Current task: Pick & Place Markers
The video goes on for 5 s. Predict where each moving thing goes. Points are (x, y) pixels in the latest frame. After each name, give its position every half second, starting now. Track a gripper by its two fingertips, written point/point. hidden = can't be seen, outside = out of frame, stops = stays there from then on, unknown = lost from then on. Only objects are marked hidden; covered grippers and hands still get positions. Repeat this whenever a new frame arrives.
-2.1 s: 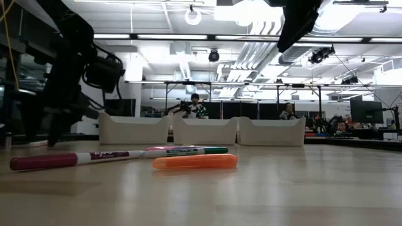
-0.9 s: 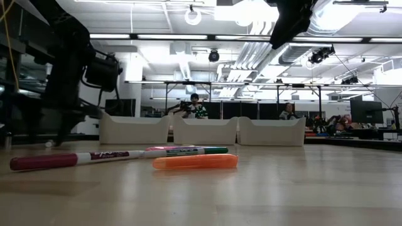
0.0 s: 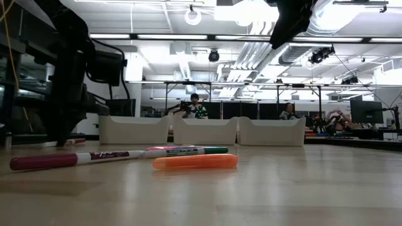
red-capped marker: (64, 143) (70, 147) (70, 155) (66, 160) (66, 161) (67, 161) (67, 161) (67, 161) (67, 160) (67, 160) (78, 155)
maroon Expo marker: (77, 159) (77, 159) (81, 160) (89, 162) (96, 165) (98, 165) (96, 165) stops
green-capped marker: (185, 152) (185, 152) (189, 152) (200, 153) (211, 155) (217, 155) (219, 155) stops
robot's left gripper: (41, 154)/(47, 155) (64, 145)/(68, 143) (59, 156)/(61, 156) (80, 101)/(81, 87) (36, 139)/(33, 127) (42, 187)/(32, 197) (48, 191)/(43, 200) (55, 190)/(55, 200) (54, 191)/(53, 196) (62, 190)/(62, 191) (87, 177)/(88, 178)
robot's right gripper: (271, 43)/(273, 48) (271, 43)/(273, 48) (270, 43)/(272, 48) (272, 42)/(273, 48) (273, 41)/(273, 47) (275, 40)/(274, 47) (276, 40)/(274, 47) stops

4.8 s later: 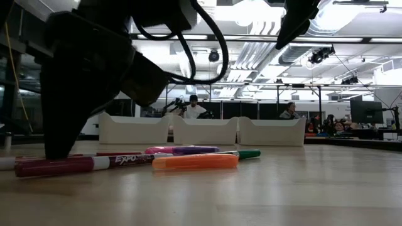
red-capped marker: (67, 160) (96, 146) (129, 121) (137, 103) (142, 107) (140, 115) (136, 122) hidden hidden hidden hidden
robot's left gripper: (73, 187)/(73, 188) (102, 165)/(102, 166) (125, 118)/(126, 119) (132, 102)/(132, 103) (138, 108)/(138, 108) (129, 118)/(129, 118) (126, 124)/(126, 124) (122, 122)/(122, 123) (126, 99)/(127, 100) (121, 87)/(124, 87) (127, 107)/(133, 106)

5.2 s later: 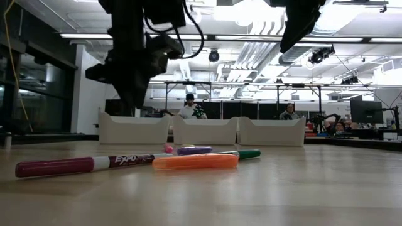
maroon Expo marker: (94, 164) (94, 164) (94, 164) (94, 164) (94, 164) (82, 160) (67, 155) (53, 150) (43, 149) (40, 148) (37, 148)
robot's left gripper: (130, 109)/(137, 107) (109, 99)/(116, 94) (118, 127)/(125, 123) (132, 131)/(139, 130) (127, 132)/(134, 132) (113, 155)/(119, 155) (113, 167)/(118, 168) (94, 123)/(98, 128) (83, 116)/(93, 125) (39, 135)/(50, 143) (22, 146)/(28, 154)
robot's right gripper: (282, 47)/(282, 52) (282, 48)/(282, 52) (283, 47)/(283, 52) (285, 47)/(285, 53) (285, 47)/(285, 53) (285, 47)/(285, 53) (288, 47)/(287, 53) (292, 49)/(291, 55) (300, 46)/(297, 53) (300, 44)/(297, 50) (297, 43)/(295, 49)

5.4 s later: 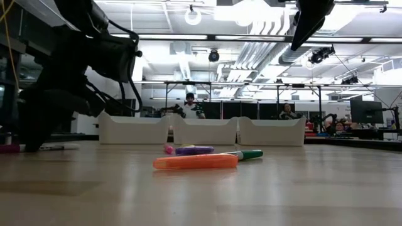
maroon Expo marker: (35, 148) (37, 148) (41, 148) (51, 147) (62, 145) (88, 131) (138, 97) (131, 114) hidden hidden hidden
robot's left gripper: (20, 153)/(27, 159) (30, 158)/(38, 162) (26, 164)/(32, 167) (31, 166)/(32, 166) (40, 156)/(42, 157) (98, 132)/(100, 132) (137, 100)/(137, 100) (127, 116)/(127, 116) (127, 127)/(128, 128) (125, 127)/(126, 128) (128, 109)/(129, 109)
robot's right gripper: (295, 44)/(293, 50) (295, 44)/(293, 50) (295, 43)/(293, 50) (295, 43)/(293, 50) (295, 44)/(293, 50) (293, 44)/(291, 49) (288, 43)/(287, 48) (283, 47)/(284, 51) (281, 49)/(284, 54) stops

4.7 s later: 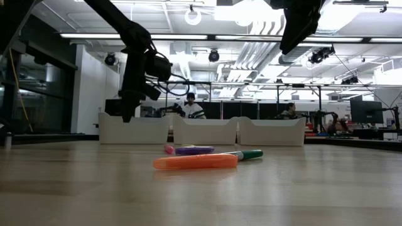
robot's left gripper: (124, 124)/(125, 125) (126, 96)/(129, 95) (98, 73)/(102, 69) (74, 69)/(77, 63) (56, 69)/(56, 59) (53, 62)/(50, 51) (50, 63)/(48, 52) stops
robot's right gripper: (282, 50)/(284, 54) (282, 49)/(284, 54) (283, 49)/(284, 54) (281, 30)/(275, 40) (276, 66)/(261, 75) (255, 115)/(235, 116) (226, 111)/(211, 112) (241, 139)/(220, 138) (244, 153)/(221, 148) (254, 182)/(228, 175) (259, 184)/(243, 180)

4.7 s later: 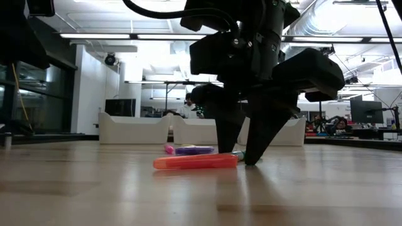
green-capped marker: (225, 156) (230, 158) (234, 158) (230, 156) (210, 119) (178, 51) (169, 12) stops
robot's left gripper: (49, 64)/(47, 53) (49, 64)/(46, 53) (49, 64)/(46, 53) (58, 60)/(56, 49) (83, 42)/(83, 33) (117, 24)/(118, 14) (150, 14)/(152, 4) (161, 9)/outside (161, 8)/outside (163, 6)/outside (173, 6)/(174, 1)
robot's right gripper: (261, 184)/(234, 177) (257, 183)/(249, 180) (254, 180)/(252, 180) (236, 163)/(235, 162) (209, 122)/(209, 122) (176, 52)/(177, 53) (165, 5)/(166, 6) stops

